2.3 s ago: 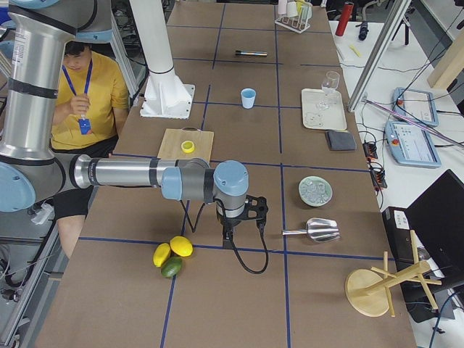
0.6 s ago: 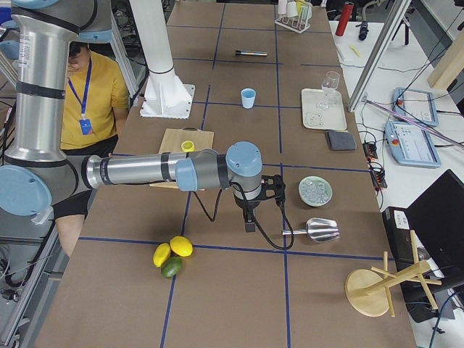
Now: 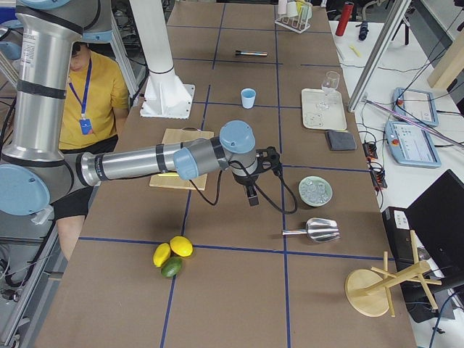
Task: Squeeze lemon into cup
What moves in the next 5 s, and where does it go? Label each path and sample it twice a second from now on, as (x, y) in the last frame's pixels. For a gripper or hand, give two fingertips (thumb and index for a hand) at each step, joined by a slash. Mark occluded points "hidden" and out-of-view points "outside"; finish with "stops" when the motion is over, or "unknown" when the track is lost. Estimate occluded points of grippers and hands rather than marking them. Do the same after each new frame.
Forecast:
hand on the left: outside outside outside (75, 73)/(68, 62) (74, 72)/(67, 62) (72, 71)/(66, 62) (84, 94)/(83, 90) (104, 130)/(110, 136) outside outside outside
robot's right gripper: (247, 178)/(254, 201) (241, 145)/(247, 163) (221, 129)/(223, 145) (201, 130)/(200, 144) (193, 133)/(192, 147) (190, 138)/(190, 151) (188, 139)/(188, 153) stops

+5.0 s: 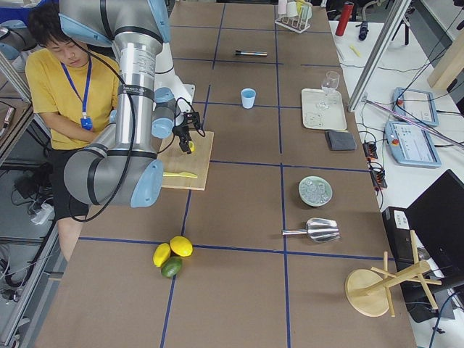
yellow lemon piece: (188, 146) (189, 144) (190, 141) (192, 137) (198, 126) (209, 110) (225, 88) (241, 83) (251, 80) hidden hidden
thin lemon slice: (188, 148) (189, 146) (190, 143) (192, 140) (198, 134) (202, 129) (205, 125) hidden hidden hidden hidden
robot's right gripper: (190, 142)/(190, 153) (190, 143)/(190, 153) (190, 143)/(190, 152) (192, 135)/(192, 144) (198, 126)/(197, 135) (208, 107)/(208, 113) (227, 85)/(226, 91) (248, 77)/(247, 82) (253, 82)/(252, 86) (252, 80)/(250, 89) (249, 76)/(248, 86)

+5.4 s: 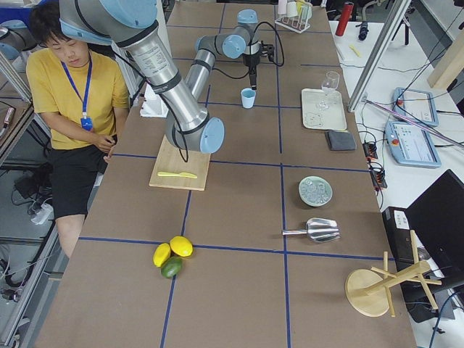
robot's left gripper: outside outside outside (274, 18)/(266, 22) (269, 39)/(266, 44) (267, 49)/(266, 55) (266, 51)/(265, 56) (265, 52)/(264, 57) (264, 54)/(264, 58) (265, 54)/(264, 57) (270, 52)/(269, 54)
robot's right gripper: (254, 79)/(255, 91) (272, 106)/(277, 120) (267, 139)/(271, 155) (255, 174)/(257, 193) (244, 188)/(246, 210) (242, 191)/(245, 213) stops

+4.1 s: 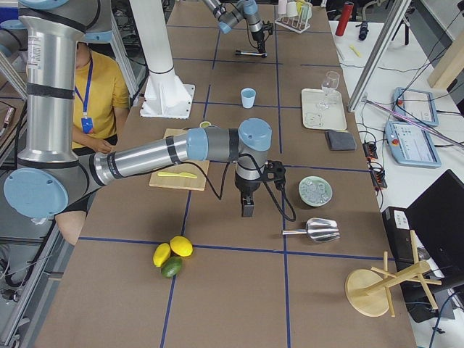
metal muddler with black tip: (251, 53) (252, 51) (254, 50) (257, 49) (254, 53) (251, 62) (250, 74) (251, 80) (251, 84) (254, 83) (258, 80)
hand on the left: (108, 142)/(113, 148) (108, 142)/(113, 148) (104, 143)/(108, 149) (96, 145)/(99, 151) (90, 142)/(93, 150) (85, 137)/(88, 145) (82, 134)/(84, 140) stops
hand on the right: outside outside outside (80, 112)/(79, 121) (82, 114)/(80, 123) (82, 116)/(79, 124) (81, 115)/(75, 123) (81, 115)/(77, 124) (81, 116)/(80, 126) (80, 112)/(78, 121) (77, 105)/(72, 111)
robot's left gripper: (264, 54)/(264, 58) (265, 54)/(264, 56) (273, 51)/(271, 53) (276, 43)/(273, 44) (264, 46)/(259, 46) (261, 49)/(255, 49) (258, 64)/(253, 64) (260, 67)/(255, 68) (261, 72)/(256, 73) (260, 78)/(256, 79) (268, 70)/(263, 71)

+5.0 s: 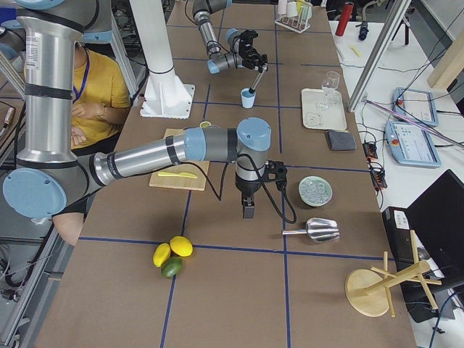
metal muddler with black tip: (257, 80) (260, 78) (262, 76) (258, 63) (254, 50) (253, 48) (252, 49) (252, 51) stops
hand on the left: (81, 130)/(86, 138) (82, 131)/(87, 139) (83, 131)/(88, 140) (83, 131)/(88, 140) (83, 131)/(88, 140) (79, 129)/(83, 137) (76, 125)/(77, 133) (78, 126)/(81, 133) (81, 126)/(85, 133) (88, 129)/(92, 136) (95, 132)/(100, 139)
hand on the right: (77, 105)/(72, 111) (76, 105)/(71, 111) (75, 104)/(70, 111) (76, 103)/(71, 109) (76, 101)/(71, 107) (77, 103)/(72, 109) (78, 106)/(74, 113) (81, 110)/(78, 116) (83, 114)/(83, 120) (91, 125)/(91, 132) (99, 139)/(101, 147)
robot's left gripper: (267, 70)/(262, 72) (271, 72)/(267, 74) (276, 76)/(272, 79) (277, 65)/(274, 69) (269, 53)/(268, 56) (266, 50)/(265, 53) (265, 51)/(265, 54) (265, 53)/(265, 56) (265, 52)/(265, 57) (270, 45)/(267, 55) (282, 20)/(278, 30)

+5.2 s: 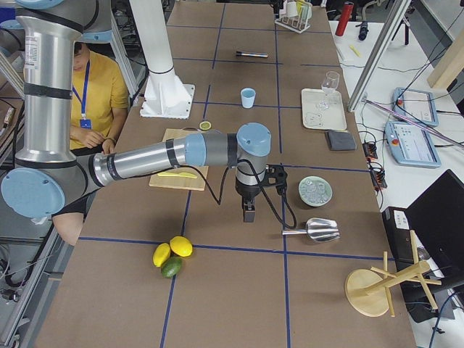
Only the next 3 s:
robot's left gripper: (281, 9)/(277, 17) outside outside outside outside outside outside
robot's right gripper: (245, 197)/(247, 220) (244, 197)/(246, 221) (244, 197)/(246, 221) (244, 197)/(246, 221) (242, 198)/(244, 222) (240, 205)/(240, 228) (234, 217)/(235, 241)

